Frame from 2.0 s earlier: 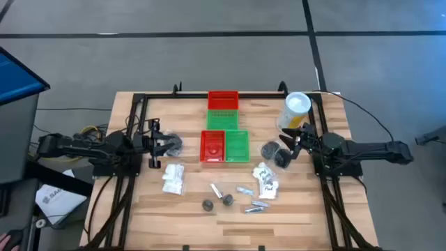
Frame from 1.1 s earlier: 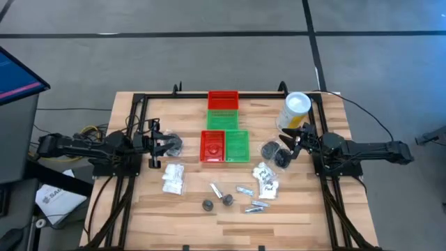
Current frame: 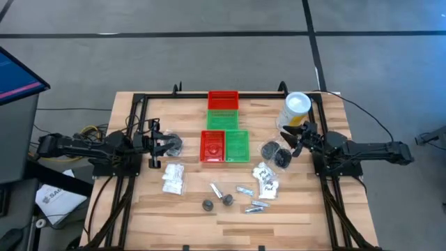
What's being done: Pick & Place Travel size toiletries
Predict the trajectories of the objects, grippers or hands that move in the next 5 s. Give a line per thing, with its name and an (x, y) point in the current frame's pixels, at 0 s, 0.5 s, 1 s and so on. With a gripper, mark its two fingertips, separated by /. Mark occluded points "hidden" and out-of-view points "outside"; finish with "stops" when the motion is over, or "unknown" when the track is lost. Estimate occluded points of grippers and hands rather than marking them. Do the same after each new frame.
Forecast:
dark grey roll-on bottle: (208, 205) (208, 205) (208, 205) (208, 205) (208, 205) (208, 205) (208, 205) (207, 202) (207, 188) (209, 162) (210, 141)
robot's left gripper: (176, 138)/(176, 144) (179, 150)/(177, 154) (195, 191)/(193, 196) (209, 197)/(204, 206) (211, 194)/(205, 206) (212, 197)/(207, 208) (216, 202)/(211, 213) (214, 205)/(211, 213) (215, 178)/(215, 186) (216, 141)/(218, 148) (214, 135)/(217, 142)
robot's right gripper: (281, 131)/(283, 126) (281, 141)/(280, 135) (275, 151)/(274, 144) (266, 158)/(265, 149) (261, 160)/(260, 150) stops

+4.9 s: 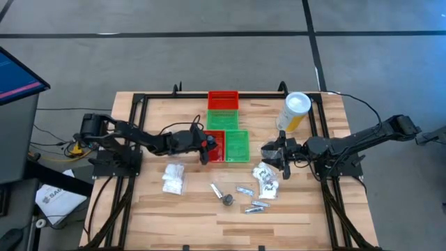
robot's left gripper: (215, 137)/(217, 143) (214, 132)/(217, 138) (213, 131)/(217, 138) (214, 130)/(218, 137) (219, 170)/(217, 179) (216, 181)/(214, 191) stops
robot's right gripper: (261, 160)/(260, 149) (261, 159)/(261, 149) (261, 159)/(260, 149) (261, 160)/(261, 149) (261, 160)/(261, 149) (261, 160)/(260, 149) (244, 191)/(242, 180) (231, 201)/(230, 189) (231, 203)/(229, 191) (223, 209)/(221, 198) (222, 208)/(220, 202)

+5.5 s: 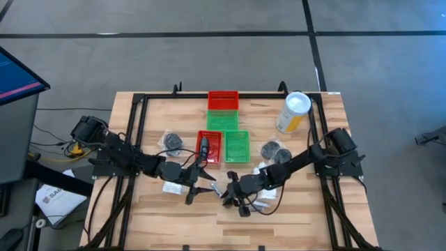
dark grey roll-on bottle: (228, 201) (229, 191) (226, 177) (221, 165) (220, 163) (220, 161) (217, 158) (216, 154) (214, 150) stops
robot's left gripper: (216, 181)/(214, 191) (216, 181)/(214, 191) (219, 167)/(219, 177) (222, 159)/(223, 172) (226, 160)/(227, 168) (225, 157)/(226, 166) (221, 154)/(224, 162) (210, 142)/(215, 147) (209, 141)/(216, 148) (207, 142)/(211, 149) (186, 137)/(190, 142)
robot's right gripper: (223, 205)/(221, 200) (224, 194)/(223, 189) (220, 177)/(219, 172) (215, 165)/(215, 160) (213, 164)/(213, 159) (213, 167)/(212, 155) (215, 156)/(216, 138) (225, 151)/(227, 134) (226, 151)/(227, 134) (228, 157)/(229, 140) (229, 161)/(229, 144)

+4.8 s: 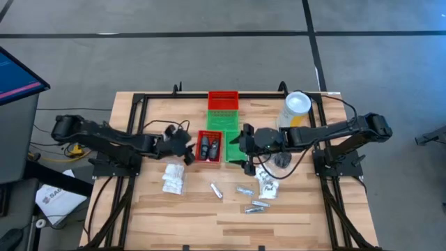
black disc in clear wrapper: hidden hidden hidden hidden hidden (180, 144) (194, 144) (203, 148) (209, 151) (210, 152) (213, 148)
robot's left gripper: (191, 138)/(195, 144) (185, 138)/(188, 143) (182, 141)/(186, 146) (183, 145)/(183, 145) (185, 140)/(185, 140) (189, 137)/(189, 137) (197, 135)/(197, 135) (212, 143)/(212, 143) (216, 145)/(216, 145) (216, 145)/(216, 145) (214, 136)/(214, 138)
robot's right gripper: (229, 161)/(229, 144) (229, 161)/(229, 144) (229, 161)/(229, 144) (229, 161)/(229, 144) (229, 161)/(229, 144) (229, 161)/(229, 144) (228, 161)/(228, 145) (218, 156)/(219, 139) (213, 154)/(214, 141) (213, 153)/(213, 152) (214, 149)/(214, 149)

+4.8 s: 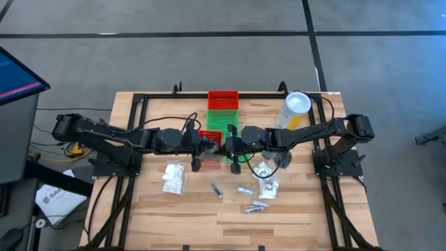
black disc in clear wrapper: (210, 152) (217, 142) (224, 119) (224, 116) (220, 121) stops
robot's left gripper: (215, 143)/(215, 143) (212, 135)/(213, 141) (213, 148)/(214, 154) (216, 152)/(217, 157) (216, 151)/(217, 156) (216, 151)/(217, 156) (216, 151)/(217, 156) (216, 151)/(217, 156) (193, 142)/(195, 146) (182, 163)/(183, 168) (174, 176)/(174, 183)
robot's right gripper: (213, 152)/(213, 152) (217, 137)/(217, 137) (225, 114)/(225, 114) (223, 111)/(223, 111) (219, 115)/(219, 115) (219, 116)/(220, 114) (218, 118)/(221, 111) (217, 121)/(219, 115) (216, 136)/(216, 129) (221, 162)/(220, 154) (218, 168)/(217, 160)

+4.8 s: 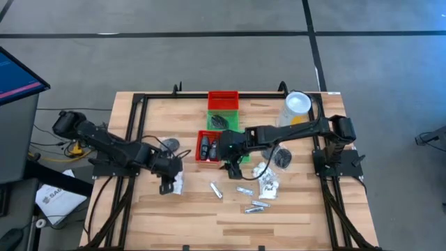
white toiletry packet: (174, 172) hidden hidden (182, 171) (190, 172) (193, 173) (193, 173) (193, 170) (200, 151) (212, 121) (224, 101)
robot's left gripper: (175, 175)/(175, 181) (175, 174)/(174, 182) (174, 176)/(174, 178) (180, 173)/(180, 173) (186, 175)/(186, 175) (188, 176)/(188, 176) (189, 176)/(189, 176) (190, 172)/(190, 173) (185, 159)/(185, 165) (189, 161)/(189, 166) (192, 162)/(192, 166)
robot's right gripper: (220, 169)/(219, 161) (217, 168)/(216, 160) (216, 167)/(216, 160) (214, 167)/(213, 160) (206, 165)/(205, 157) (205, 174)/(202, 163) (203, 170)/(202, 165) (202, 166)/(202, 166) (209, 153)/(209, 153) (221, 121)/(221, 121) (233, 102)/(233, 102)

